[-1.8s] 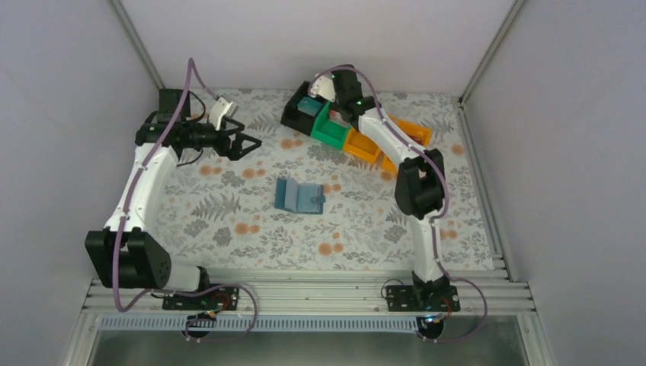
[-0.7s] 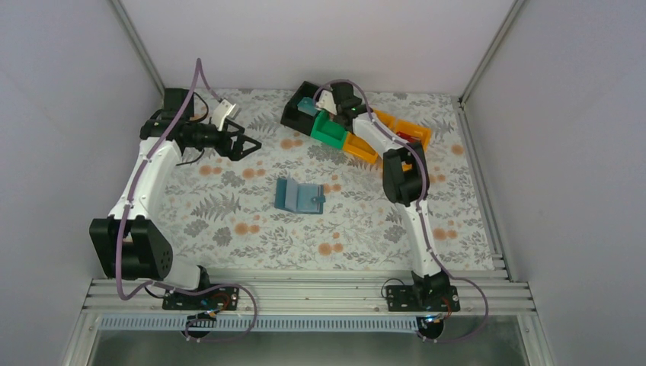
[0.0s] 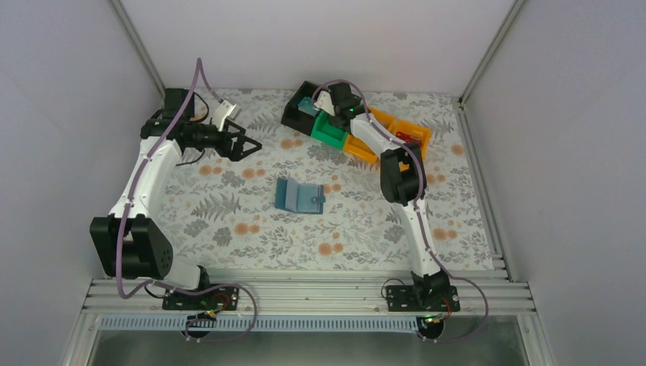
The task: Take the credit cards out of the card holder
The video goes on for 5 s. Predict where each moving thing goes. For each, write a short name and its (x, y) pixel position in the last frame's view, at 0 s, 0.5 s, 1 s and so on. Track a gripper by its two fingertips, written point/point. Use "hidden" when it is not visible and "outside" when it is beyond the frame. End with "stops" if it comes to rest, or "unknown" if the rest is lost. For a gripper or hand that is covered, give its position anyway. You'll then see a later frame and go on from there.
blue card holder: (300, 196) (300, 196) (300, 196) (299, 197) (294, 199) (290, 154) (285, 137) (284, 138) (284, 141) (284, 139) (284, 133)
robot's left gripper: (245, 131)/(261, 146) (245, 155)/(264, 161) (263, 177)/(282, 179) (276, 191)/(293, 189) (287, 194)/(292, 193) (286, 153)/(287, 154) (274, 124)/(274, 126) (273, 129)/(274, 131) (274, 134)/(275, 135) (275, 135)/(276, 137) (270, 121)/(282, 149)
robot's right gripper: (340, 117)/(350, 97) (338, 110)/(351, 86) (309, 128)/(332, 112) (312, 195)/(330, 188) (305, 198)/(313, 195) (310, 162)/(324, 152) (317, 150)/(329, 128) (317, 146)/(322, 126) (309, 144)/(313, 131) (297, 150)/(301, 136) (292, 131)/(294, 129)

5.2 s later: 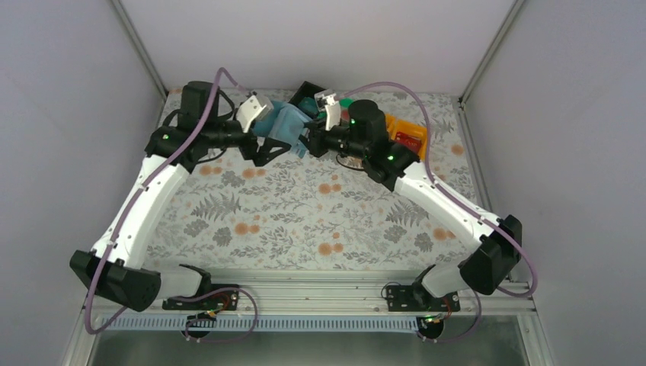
blue card holder: (284, 125) (287, 128) (284, 129) (293, 133) (307, 142) (294, 143) (288, 141) (288, 144) (289, 148) (289, 153) (290, 159)
teal card: hidden (297, 136) (291, 136) (305, 141) hidden (293, 142) (291, 142) (289, 146) (289, 150) (288, 153) (271, 146)
robot's left gripper: (273, 120)/(290, 147) (276, 113)/(296, 141) (253, 97)/(277, 125) (237, 98)/(260, 123) (259, 115)/(271, 136) (294, 155)/(298, 162) (278, 142)/(283, 148) (281, 148)/(284, 153) (284, 155)/(284, 155) (280, 156)/(280, 157) (268, 151)/(268, 152)
robot's right gripper: (291, 128)/(293, 127) (291, 129)/(294, 129) (291, 134)/(293, 133) (305, 137)/(307, 135) (318, 144)/(321, 143) (293, 143)/(296, 142) (288, 142)/(291, 141) (286, 148)/(287, 146) (287, 156)/(292, 147) (300, 156)/(302, 151) (309, 154)/(310, 152)

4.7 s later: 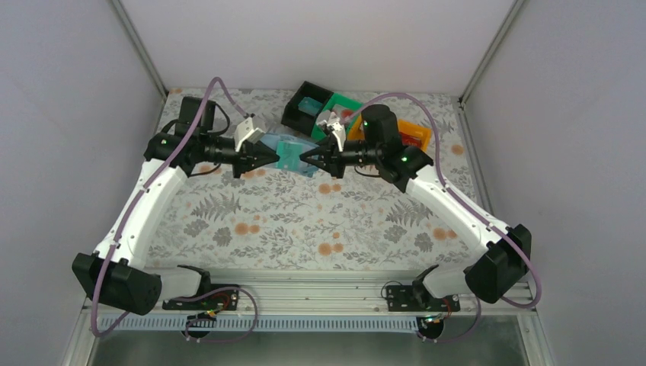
blue card holder: (290, 155) (290, 163) (271, 196) (266, 206) stops
teal card: (288, 155) (255, 139) (246, 132) (251, 126) (257, 124) (261, 127) (266, 129) (275, 124) (290, 115) (304, 106) (305, 105)
robot's left gripper: (277, 156)/(278, 157) (250, 145)/(251, 145) (238, 136)/(239, 137) (243, 138)/(244, 139) (252, 133)/(252, 134) (259, 144)/(259, 145) (260, 144)/(260, 146) (216, 105)/(242, 116) (201, 103)/(232, 112) (224, 108)/(249, 116) (274, 85)/(293, 96)
robot's right gripper: (302, 156)/(303, 154) (310, 156)/(312, 154) (278, 200)/(279, 199) (286, 181)/(295, 170) (297, 133)/(304, 113) (280, 131)/(277, 128) (272, 136)/(272, 136) (276, 56)/(277, 55) (310, 76)/(311, 75) (308, 91)/(309, 90) (309, 96)/(309, 96)

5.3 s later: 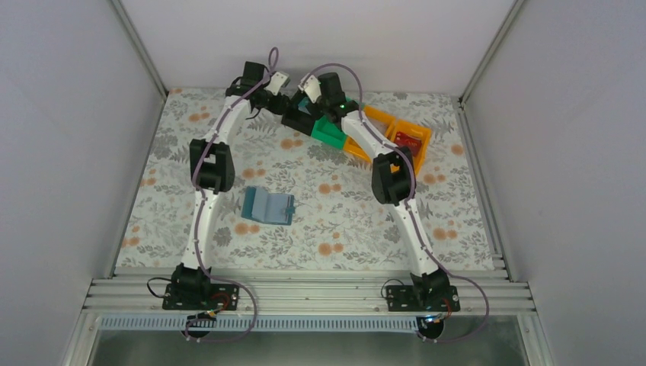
teal card: (306, 105) (309, 106) (308, 110) (306, 121) (306, 125) hidden hidden hidden hidden hidden (307, 124)
white card with red circles: hidden (341, 116) (339, 121) (341, 128) (341, 130) (341, 130) (341, 130) (341, 130) hidden hidden (341, 130)
black bin: (306, 107) (306, 108) (304, 112) (304, 123) stops
green bin: (337, 120) (337, 121) (335, 126) (337, 135) stops
orange bin with pale cards: (369, 133) (369, 134) (368, 139) (372, 145) stops
robot's left gripper: (282, 99)/(292, 105) (289, 105)/(294, 108) (288, 111)/(291, 112) (286, 126)/(289, 127) (270, 127)/(291, 130) (207, 114)/(236, 120) (193, 121)/(221, 125) (191, 122)/(219, 125) (191, 122)/(218, 125) (192, 122)/(219, 125) (197, 133)/(223, 140)
robot's right gripper: (313, 97)/(313, 97) (318, 95)/(318, 95) (319, 91)/(320, 91) (317, 92)/(318, 91) (313, 108)/(314, 107) (312, 115)/(312, 114) (311, 117)/(311, 116) (312, 121)/(315, 116) (301, 124)/(313, 112) (301, 123)/(316, 110) (293, 89)/(312, 76)

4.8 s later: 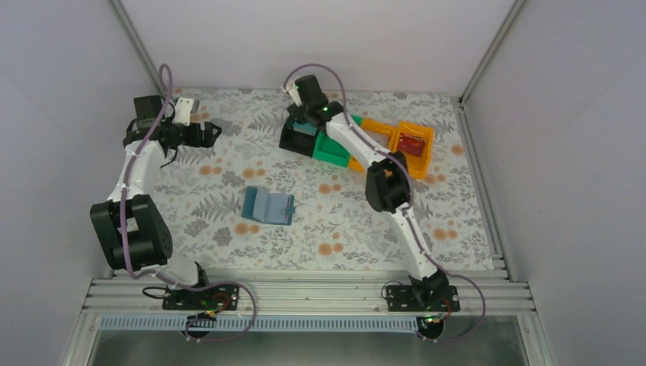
blue card holder: (268, 206) (268, 206) (268, 206) (268, 183) (273, 146) (277, 154) (277, 157) stops
robot's left gripper: (194, 126)/(221, 130) (227, 173)/(247, 184) (250, 198)/(265, 206) (261, 199)/(262, 199) (259, 140)/(259, 141) (261, 146)/(261, 148) (261, 149)/(261, 151) stops
robot's right gripper: (294, 107)/(311, 93) (275, 144)/(290, 132) (285, 211)/(292, 207) (277, 206)/(283, 203) (309, 166)/(324, 145) (307, 168)/(318, 145) (303, 160)/(308, 143) (291, 160)/(297, 145) (289, 167)/(296, 146) (306, 165)/(314, 144) (308, 167)/(317, 146)

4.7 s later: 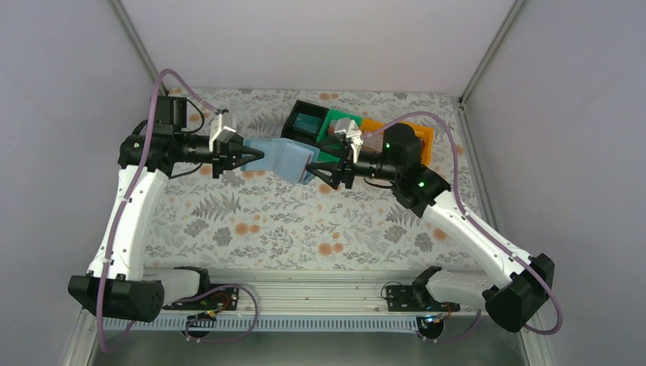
blue card holder: (281, 159) (281, 159) (280, 153) (278, 144) (278, 140) (283, 144) (284, 151) (286, 151) (291, 151) (306, 153) (290, 148)
red card: (299, 164) (299, 164) (297, 159) (294, 151) (292, 148) (291, 151) (292, 156) (295, 157) (297, 156) hidden (291, 151)
robot's left gripper: (263, 152)/(263, 154) (263, 152)/(263, 154) (264, 152)/(264, 154) (265, 149)/(266, 152) (272, 131)/(284, 162) (276, 140)/(279, 144) (279, 147)/(280, 148) (278, 147)/(278, 149) (269, 130)/(281, 157) (258, 120)/(278, 147) (263, 131)/(286, 155)
robot's right gripper: (307, 167)/(315, 146) (309, 167)/(317, 146) (302, 161)/(309, 144) (289, 158)/(289, 156) (282, 142)/(284, 141) (283, 145)/(285, 144) (298, 154)/(305, 140) (303, 157)/(309, 147) (305, 149)/(306, 148) (324, 157)/(326, 156) (295, 149)/(297, 148)

